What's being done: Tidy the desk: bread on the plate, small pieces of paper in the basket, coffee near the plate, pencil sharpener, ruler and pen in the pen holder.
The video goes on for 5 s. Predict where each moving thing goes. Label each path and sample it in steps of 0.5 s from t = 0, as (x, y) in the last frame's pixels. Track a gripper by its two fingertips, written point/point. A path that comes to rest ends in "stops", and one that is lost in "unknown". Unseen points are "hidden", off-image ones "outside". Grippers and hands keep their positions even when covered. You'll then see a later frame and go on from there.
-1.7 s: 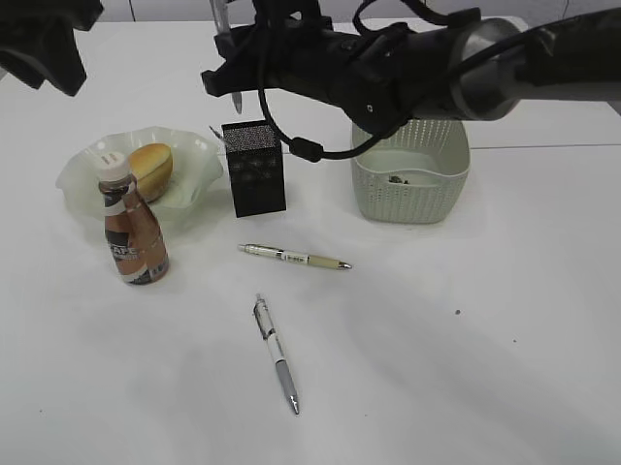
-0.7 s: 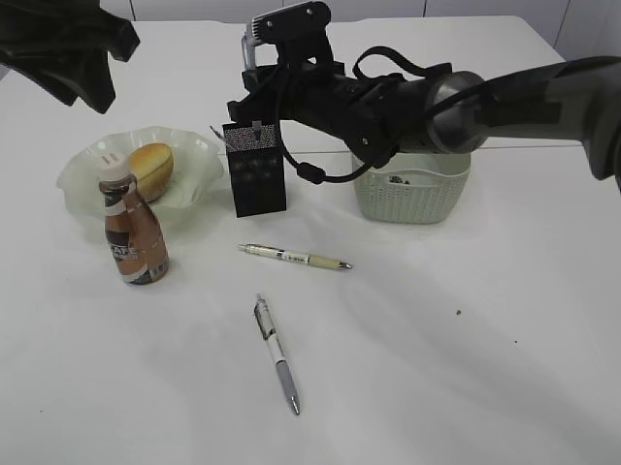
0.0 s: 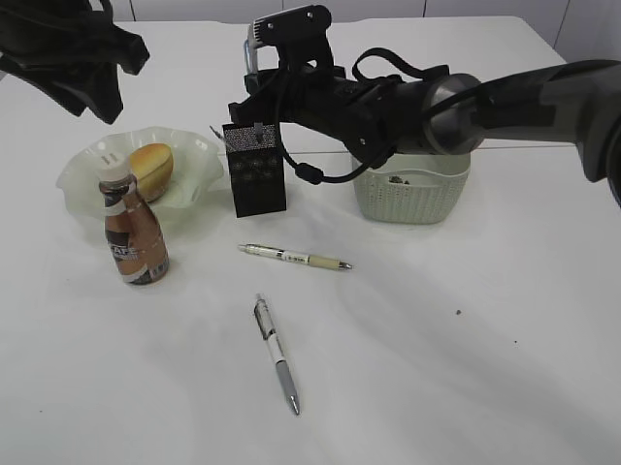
light blue pen: (252, 87) (249, 128) (246, 160) stops
robot's left gripper: (86, 104)/(111, 110) (86, 104)/(111, 110) (86, 104)/(111, 110) (86, 104)/(111, 110) (86, 104)/(111, 110) (76, 114)/(102, 120) stops
robot's right gripper: (249, 83)/(256, 81) (249, 85)/(257, 82) (242, 87)/(263, 79) (257, 75)/(280, 67) (312, 101)/(337, 91) (321, 178)/(342, 166) (303, 219)/(314, 202) (294, 217)/(300, 200) (285, 250)/(290, 235) (286, 254)/(291, 240) (288, 264)/(294, 249)

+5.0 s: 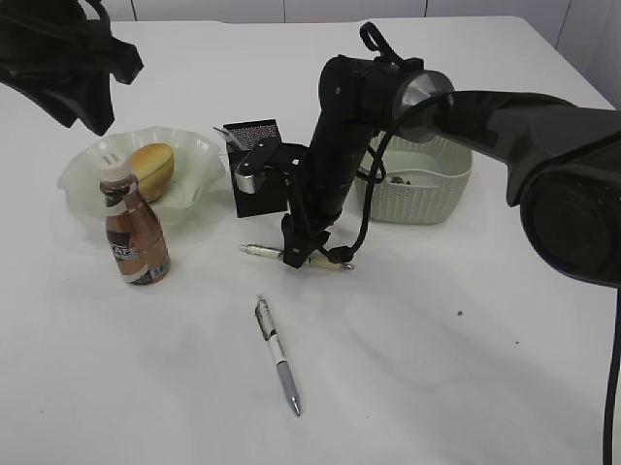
beige pen: (295, 257) (295, 257) (295, 257) (295, 257) (295, 256) (296, 256) (297, 255) (299, 253) (303, 254) (309, 256) (311, 244)
robot's left gripper: (76, 115)/(102, 121) (77, 115)/(103, 122) (79, 116)/(105, 122) (79, 116)/(105, 122) (79, 116)/(105, 123) (87, 119)/(112, 125) (94, 122)/(119, 128) (96, 123)/(122, 128) (99, 124)/(124, 129) (104, 131)/(129, 136) (104, 131)/(129, 136)
robot's right gripper: (288, 264)/(293, 250) (288, 265)/(293, 251) (290, 271)/(295, 257) (290, 269)/(296, 255) (291, 268)/(296, 253) (299, 265)/(302, 257) (302, 264)/(304, 257) (302, 263)/(305, 257) (302, 261)/(307, 257) (306, 265)/(311, 261) (302, 248)/(308, 244)

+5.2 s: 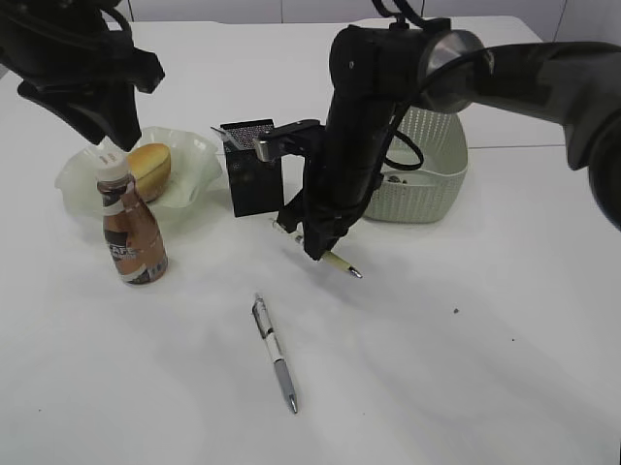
beige pen: (316, 249) (317, 247) (321, 260) (324, 272) (329, 264) (329, 218) (307, 147) (297, 81) (278, 61) (255, 66) (254, 71)
robot's left gripper: (105, 133)/(130, 138) (106, 133)/(130, 138) (106, 133)/(131, 138) (106, 134)/(131, 139) (109, 137)/(133, 142) (112, 134)/(136, 139) (119, 126)/(144, 131) (123, 121)/(148, 126) (130, 112)/(154, 116) (140, 132)/(163, 136) (139, 131)/(162, 136)
robot's right gripper: (309, 255)/(315, 251) (309, 253)/(316, 249) (313, 267)/(320, 263) (317, 291)/(324, 288) (319, 281)/(327, 278) (327, 235)/(335, 232) (300, 160)/(308, 157) (294, 88)/(302, 85) (277, 72)/(286, 70) (244, 70)/(252, 67) (236, 67)/(244, 64)

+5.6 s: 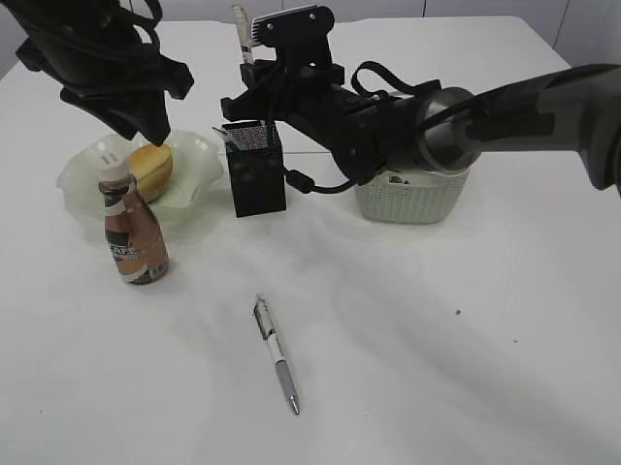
beige pen: (252, 78) (254, 84) (256, 91) (257, 98) (257, 99) (259, 142) (258, 158) stops
robot's left gripper: (139, 130)/(162, 135) (141, 127)/(164, 132) (141, 127)/(164, 132) (141, 127)/(164, 131) (141, 126)/(164, 131) (141, 126)/(164, 131) (141, 126)/(164, 131) (141, 126)/(164, 131) (142, 135)/(166, 138) (161, 116)/(190, 116) (177, 148)/(209, 145)
robot's right gripper: (244, 74)/(252, 72) (246, 76)/(254, 74) (246, 95)/(254, 94) (247, 104)/(254, 102) (247, 103)/(254, 101) (244, 101)/(255, 98) (241, 108)/(260, 103) (242, 86)/(262, 81) (264, 58)/(287, 53) (303, 127)/(327, 123) (337, 180)/(362, 174)

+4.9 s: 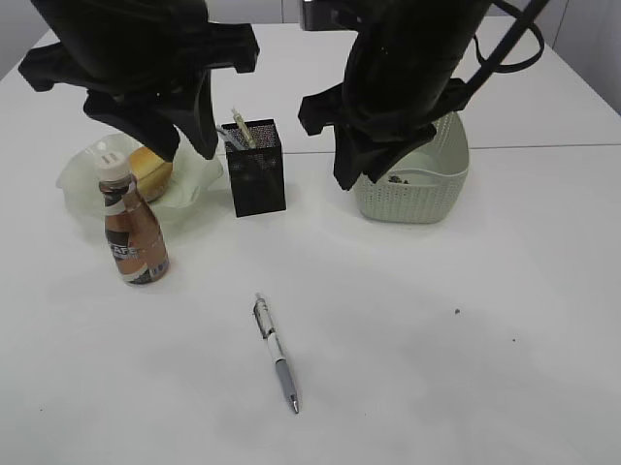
robot's left gripper: (179, 148)/(211, 146) (209, 177)/(242, 174) (216, 241)/(247, 239) (236, 325)/(263, 323) (262, 336)/(287, 333) (266, 330)/(288, 328) (266, 340)/(289, 335) (259, 330)/(284, 320) (266, 360)/(292, 350) stops
robot's right gripper: (336, 183)/(361, 177) (382, 169)/(408, 161) (515, 224)/(544, 210) (576, 277)/(605, 260) (577, 280)/(606, 263) (574, 281)/(604, 265) (565, 287)/(594, 271) stops

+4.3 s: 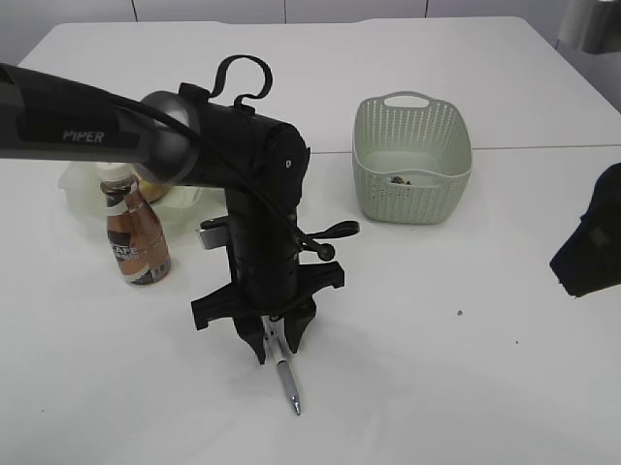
white pen with grey grip: (278, 354) (278, 354) (278, 354) (278, 354) (278, 354) (278, 354) (278, 354) (272, 359) (241, 347) (226, 322) (232, 290)
robot's left gripper: (265, 359)/(292, 349) (265, 359)/(292, 350) (263, 357)/(290, 348) (261, 355)/(288, 347) (262, 357)/(289, 349) (263, 362)/(290, 355) (263, 362)/(287, 355) (271, 360)/(277, 359) (237, 365)/(243, 366) (228, 320)/(234, 322) (254, 224)/(260, 226)

